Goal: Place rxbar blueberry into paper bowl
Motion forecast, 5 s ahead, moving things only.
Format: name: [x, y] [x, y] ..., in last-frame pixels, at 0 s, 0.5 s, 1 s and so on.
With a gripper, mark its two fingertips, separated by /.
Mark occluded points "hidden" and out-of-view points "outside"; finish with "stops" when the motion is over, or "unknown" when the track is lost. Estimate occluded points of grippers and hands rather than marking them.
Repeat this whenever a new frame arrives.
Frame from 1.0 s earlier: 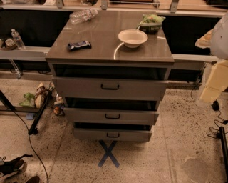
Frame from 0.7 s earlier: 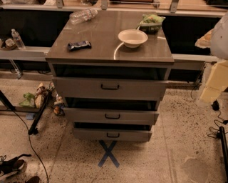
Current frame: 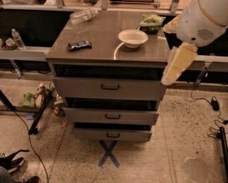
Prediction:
robot gripper with yellow fingers: [165, 83]/[164, 29] [132, 59]/[138, 10] [119, 51]/[130, 8] [118, 50]/[129, 9] [113, 47]/[129, 15] [111, 47]/[126, 18] [104, 47]/[118, 20] [95, 47]/[108, 21] [87, 47]/[101, 23] [83, 48]/[97, 25] [81, 48]/[91, 31]

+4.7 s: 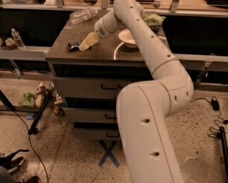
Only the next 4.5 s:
dark blue rxbar snack bar: [79, 46] [79, 45] [79, 44] [85, 41] [106, 29] [127, 17] [140, 19] [135, 28] [133, 39] [132, 48]
robot gripper with yellow fingers: [81, 49]/[95, 26] [81, 47]/[89, 33] [81, 45]/[83, 41] [86, 41]/[88, 37] [106, 28]/[108, 24] [128, 16]/[129, 12] [141, 18]/[142, 14] [136, 28]/[137, 23] [126, 32]/[129, 26] [119, 34]/[125, 26]

